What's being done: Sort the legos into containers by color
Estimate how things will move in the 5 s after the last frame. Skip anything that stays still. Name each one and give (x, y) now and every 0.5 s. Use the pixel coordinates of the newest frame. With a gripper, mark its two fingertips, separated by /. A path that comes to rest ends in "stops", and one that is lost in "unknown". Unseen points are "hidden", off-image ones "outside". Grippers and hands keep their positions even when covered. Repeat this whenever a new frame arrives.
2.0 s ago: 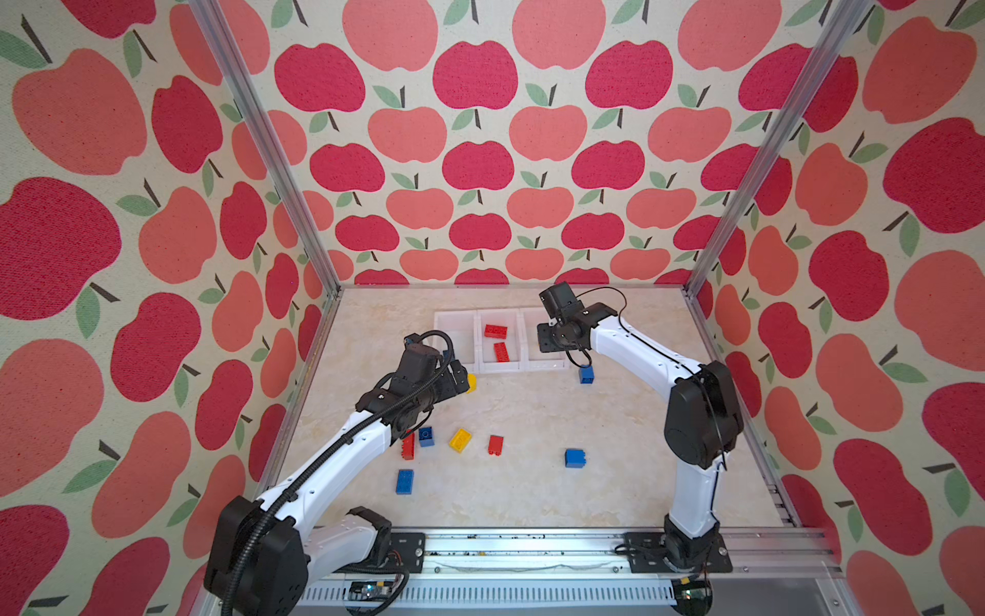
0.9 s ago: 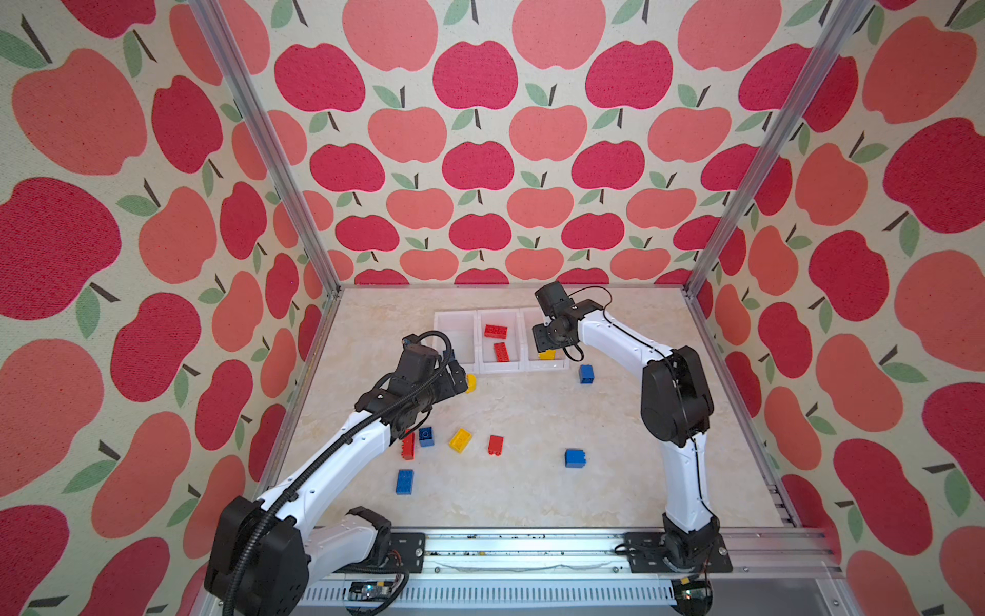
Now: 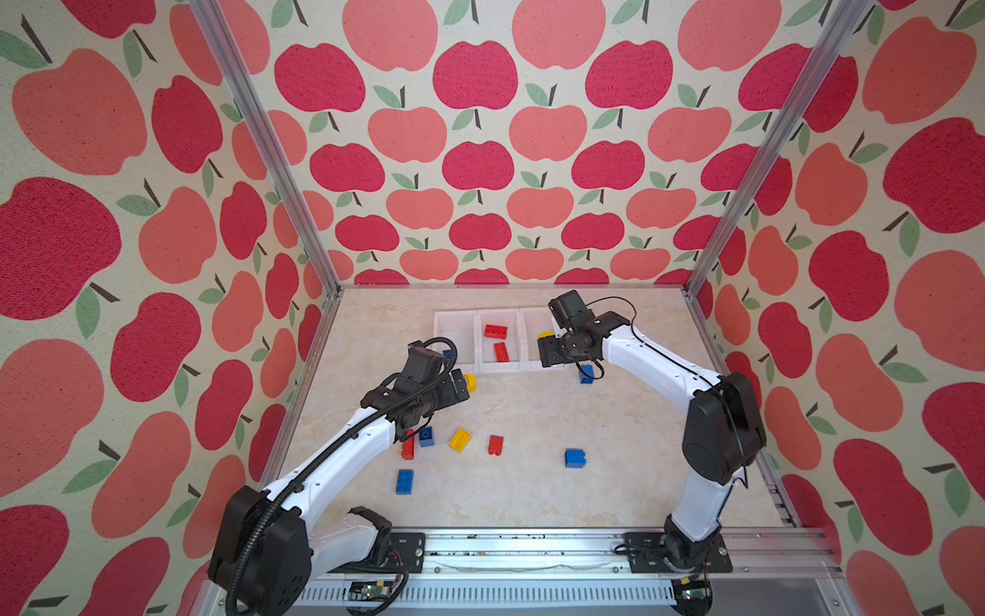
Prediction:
long yellow lego brick: (460, 439) (460, 439) (460, 439) (460, 439) (460, 440) (461, 439) hidden hidden hidden (534, 331) (533, 330)
left gripper: (449, 399)/(466, 396) (457, 420)/(477, 422) (455, 432)/(476, 436) (451, 439)/(472, 444) (452, 440)/(470, 444) (454, 438)/(471, 441) (476, 405)/(492, 408) (511, 368)/(526, 371) (528, 339)/(542, 342) (528, 329)/(543, 332) (526, 329)/(544, 333)
right gripper: (543, 365)/(562, 360) (559, 393)/(577, 388) (566, 407)/(585, 403) (570, 411)/(588, 408) (572, 412)/(591, 409) (575, 415)/(593, 412) (578, 418)/(596, 415) stops

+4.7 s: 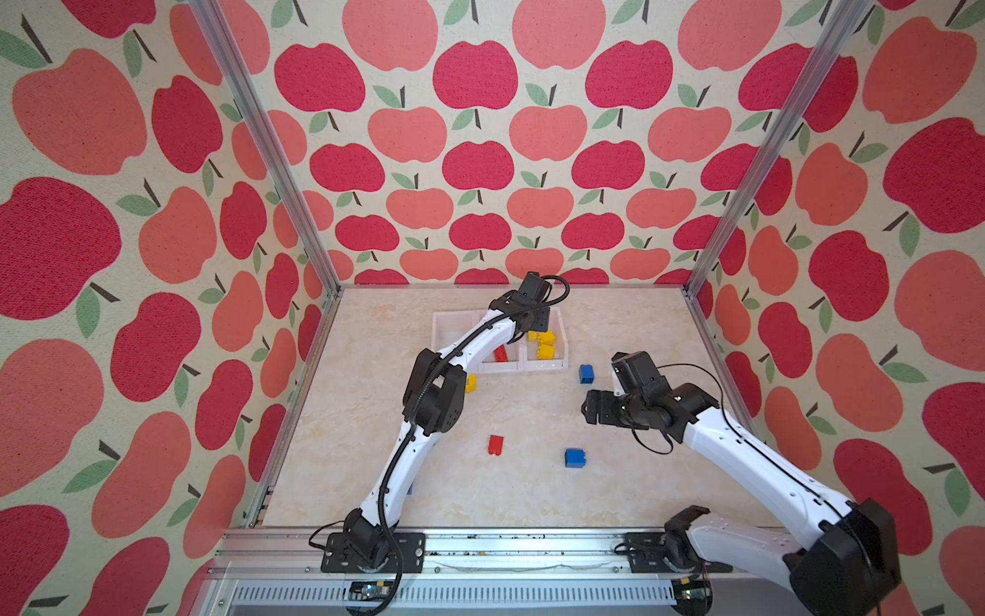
left gripper: (526, 328)/(543, 331) (526, 330)/(544, 334) (515, 344)/(533, 346) (497, 359)/(514, 359) (471, 378)/(487, 376) (457, 385)/(472, 382) (454, 387)/(470, 384) (447, 392)/(462, 388) (439, 399)/(454, 394) (434, 408)/(449, 402) (432, 410)/(448, 403)
right gripper: (585, 422)/(603, 419) (585, 422)/(603, 419) (585, 412)/(603, 409) (585, 395)/(603, 392) (581, 383)/(600, 380) (580, 376)/(600, 373) (580, 376)/(597, 373) (573, 375)/(590, 371) (552, 371)/(568, 367) (504, 361)/(519, 357) (468, 352)/(484, 348)

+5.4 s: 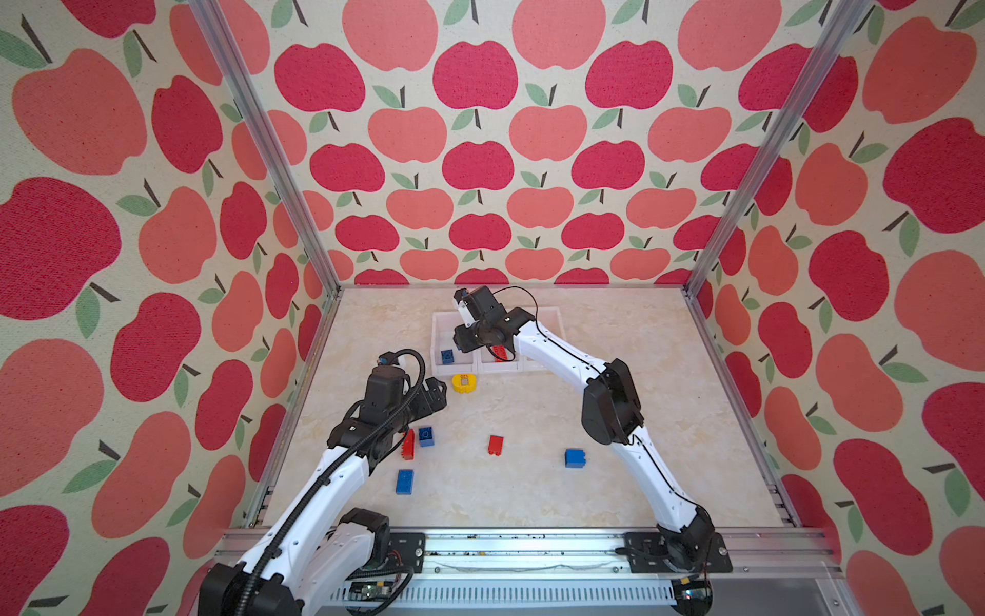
left gripper: (431, 410)/(446, 403) (431, 410)/(446, 403) (431, 414)/(447, 408) (431, 422)/(449, 417) (427, 431)/(448, 427) (422, 437)/(444, 432) (420, 439)/(439, 435) (423, 438)/(439, 435) (427, 424)/(442, 421) (435, 377)/(450, 375) (443, 343)/(457, 341)
right gripper: (459, 351)/(474, 346) (456, 350)/(476, 345) (463, 355)/(482, 350) (484, 370)/(503, 365) (515, 392)/(534, 388) (536, 402)/(555, 398) (543, 405)/(561, 400) (546, 408)/(564, 403) (550, 411)/(569, 406) (555, 414)/(574, 410) (559, 413)/(578, 410)

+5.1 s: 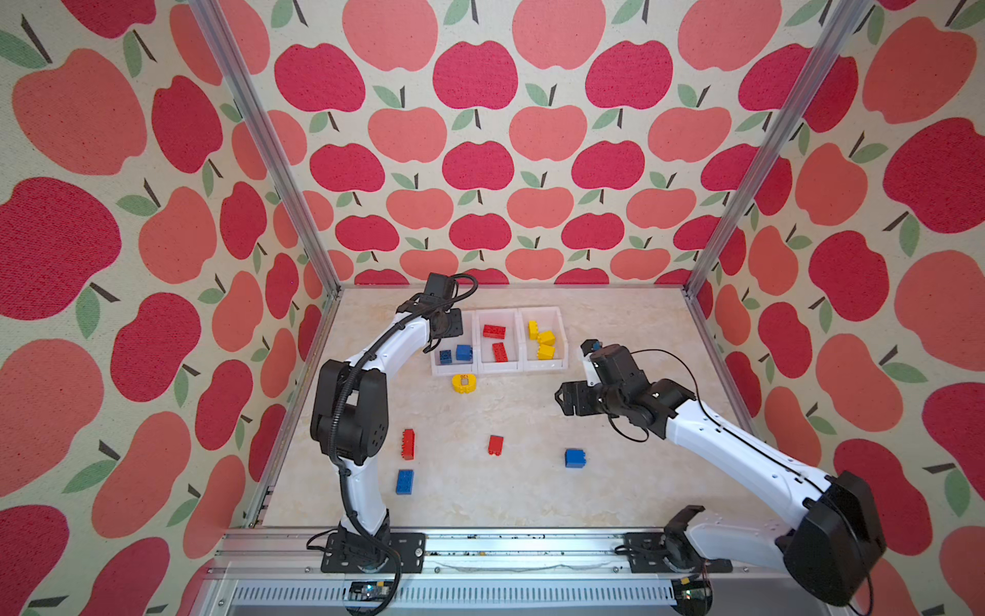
left gripper: (445, 336)/(459, 334) (447, 334)/(463, 332) (445, 336)/(463, 333) (440, 351)/(459, 347) (437, 371)/(455, 366) (436, 390)/(453, 383) (436, 393)/(453, 387) (435, 396)/(452, 390) (433, 399)/(450, 393) (427, 407)/(444, 400) (425, 413)/(440, 407)
right gripper: (560, 413)/(579, 410) (563, 415)/(582, 412) (565, 417)/(583, 414) (565, 422)/(583, 419) (563, 435)/(583, 434) (560, 453)/(583, 453) (561, 457)/(584, 457) (563, 457)/(583, 457) (554, 447)/(574, 446) (515, 404)/(533, 400) (477, 369)/(494, 365)

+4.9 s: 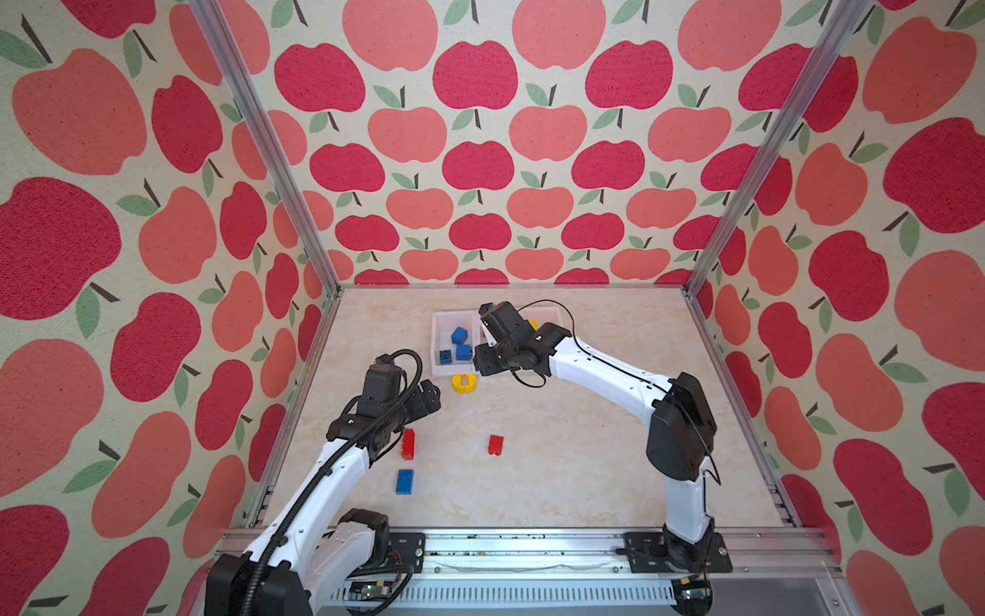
right gripper: (480, 374)/(497, 370) (464, 352)/(481, 347) (448, 342)/(466, 337) (444, 342)/(464, 336) (449, 349)/(469, 343) (465, 381)/(485, 375) (480, 421)/(501, 417) (483, 440)/(505, 436) (483, 447)/(504, 443) stops

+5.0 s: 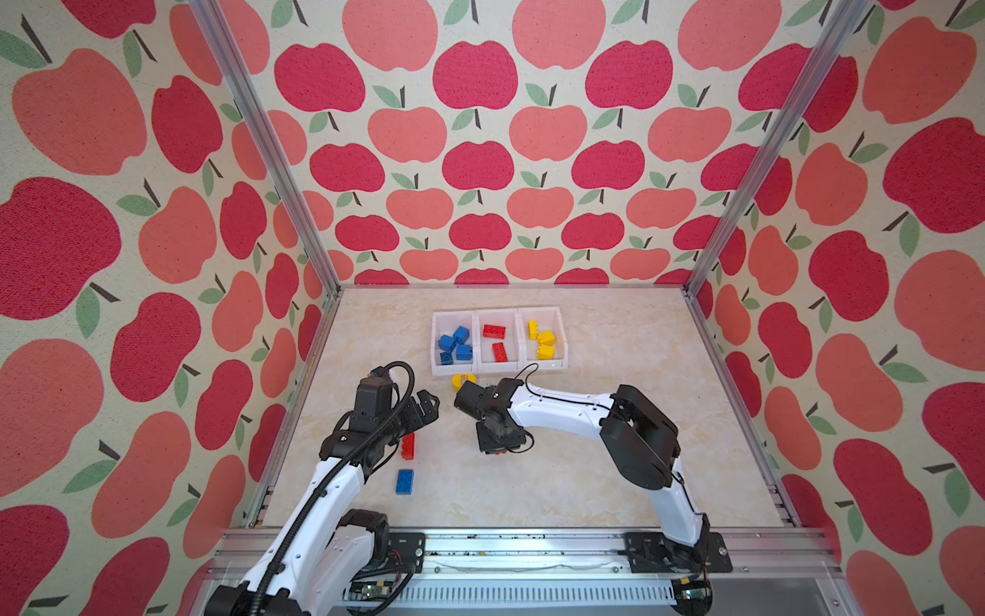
small red lego brick: (496, 445) hidden hidden hidden hidden (509, 344) stops
left gripper: (423, 420)/(439, 414) (423, 420)/(439, 414) (425, 420)/(440, 414) (425, 420)/(440, 414) (425, 420)/(440, 414) (424, 419)/(440, 413) (420, 423)/(436, 417) (412, 432)/(431, 426) (405, 440)/(426, 434) stops
right gripper: (486, 448)/(503, 445) (489, 436)/(506, 433) (496, 386)/(511, 383) (497, 355)/(512, 352) (501, 346)/(518, 343) (500, 346)/(519, 342) (502, 354)/(522, 349) (511, 372)/(531, 368) (520, 390)/(540, 385) (526, 393)/(546, 388) (529, 393)/(549, 388)

